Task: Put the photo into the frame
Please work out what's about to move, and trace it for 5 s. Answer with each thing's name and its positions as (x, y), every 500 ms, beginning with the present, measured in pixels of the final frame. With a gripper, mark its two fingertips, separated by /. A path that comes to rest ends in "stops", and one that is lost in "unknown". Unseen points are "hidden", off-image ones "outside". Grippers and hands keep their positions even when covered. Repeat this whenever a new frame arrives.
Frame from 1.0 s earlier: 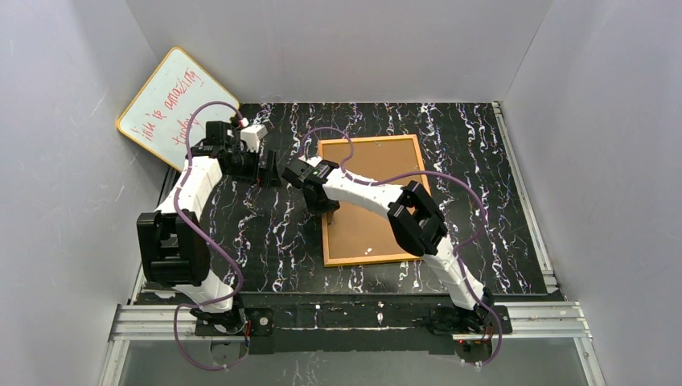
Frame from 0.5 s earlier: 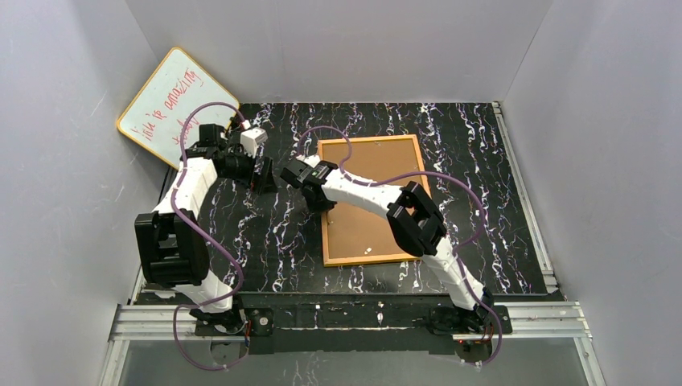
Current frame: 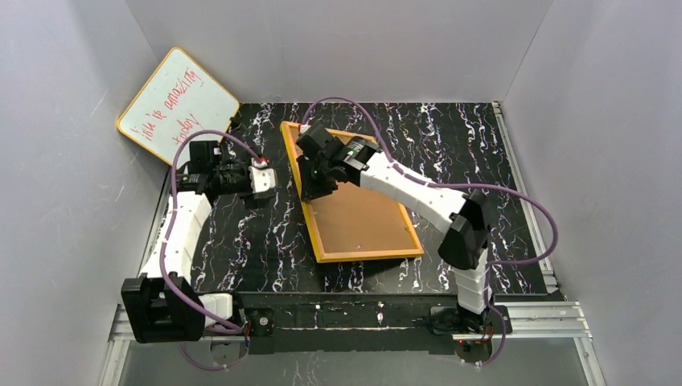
yellow picture frame: (348, 194) (340, 196) (342, 190) (339, 188) (337, 188) (329, 181) (319, 172) (350, 143) (353, 154) (357, 171) (356, 193)
robot's left gripper: (270, 162)/(276, 195) (294, 157)/(289, 182) (298, 168)/(296, 173) (297, 168)/(295, 172) (298, 168)/(296, 173) (297, 146)/(288, 173) (252, 129)/(269, 161) (227, 103)/(257, 123) (248, 130)/(269, 144) (251, 145)/(271, 155) (249, 158)/(270, 167)
robot's right gripper: (302, 199)/(308, 198) (296, 204)/(302, 203) (299, 191)/(316, 187) (309, 216)/(328, 195) (320, 225)/(335, 205) (323, 207)/(330, 199) (308, 187)/(316, 180) (350, 135)/(359, 136) (378, 147)/(382, 152) (387, 186)/(389, 192) (388, 226)/(391, 231)

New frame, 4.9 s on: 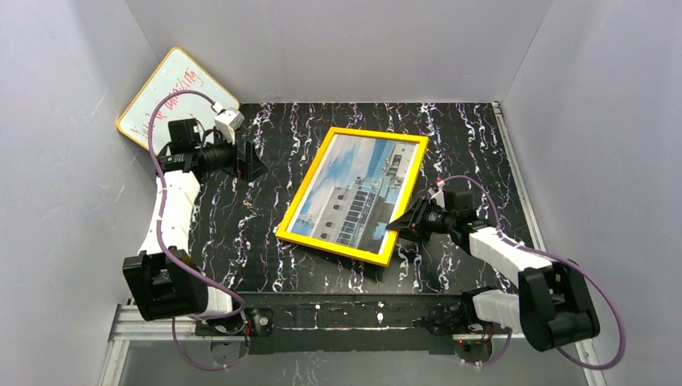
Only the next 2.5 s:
robot's left gripper: (249, 158)/(270, 168) (246, 179)/(267, 189) (246, 193)/(267, 201) (243, 195)/(267, 195) stops
robot's right gripper: (388, 227)/(391, 232) (386, 243)/(391, 248) (384, 221)/(406, 233) (427, 178)/(456, 187) (453, 190)/(482, 200) (443, 194)/(471, 198)

